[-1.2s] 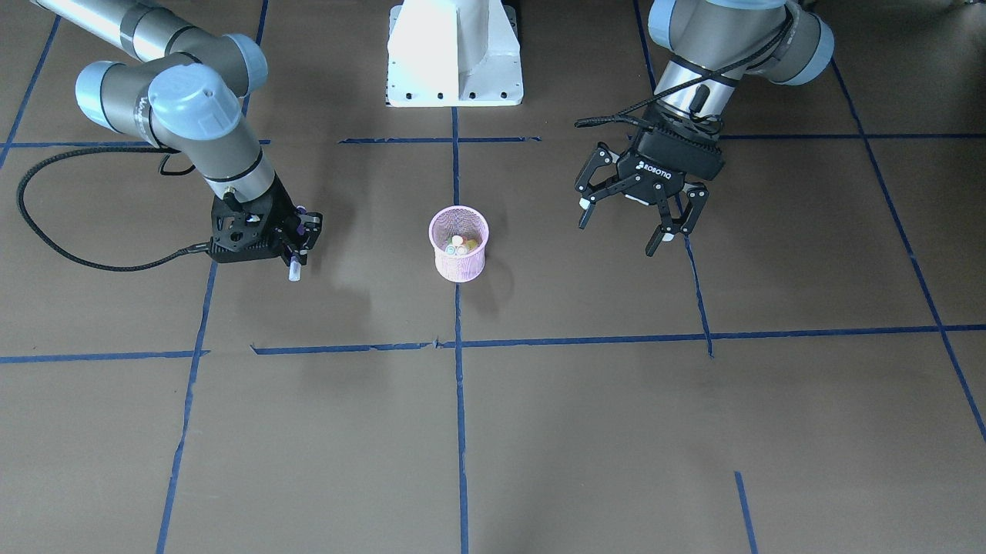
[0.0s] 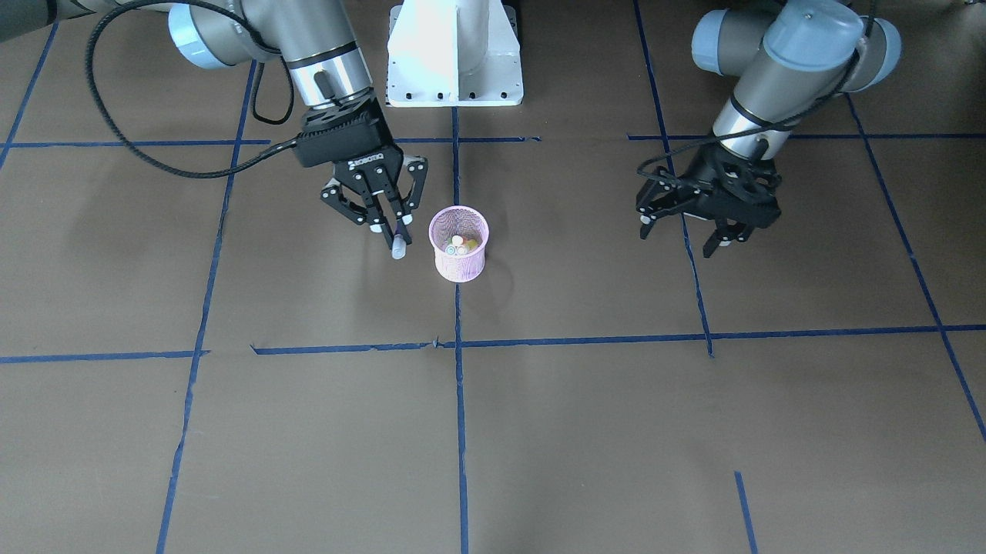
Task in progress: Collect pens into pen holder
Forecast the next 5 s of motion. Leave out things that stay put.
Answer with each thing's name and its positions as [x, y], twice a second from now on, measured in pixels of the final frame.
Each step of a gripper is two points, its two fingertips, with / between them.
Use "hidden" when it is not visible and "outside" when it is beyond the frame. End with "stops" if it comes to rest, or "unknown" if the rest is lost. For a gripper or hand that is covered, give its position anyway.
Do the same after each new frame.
light purple pen: [396, 232] [418, 227] [441, 221] [457, 222] [459, 238] [461, 249] stops
robot's left gripper: [732, 262]/[673, 249] [785, 274]/[727, 267] [795, 282]/[738, 278] [798, 286]/[742, 283] [798, 286]/[741, 284] [800, 286]/[744, 284] [843, 282]/[786, 279] [947, 269]/[886, 264] outside/[981, 251] outside outside
robot's right gripper: [425, 234]/[413, 238] [455, 213]/[443, 218] [467, 219]/[457, 224] [465, 230]/[455, 234] [471, 227]/[456, 233] [495, 199]/[447, 222] [431, 191]/[366, 216] [189, 231]/[109, 248] outside outside outside

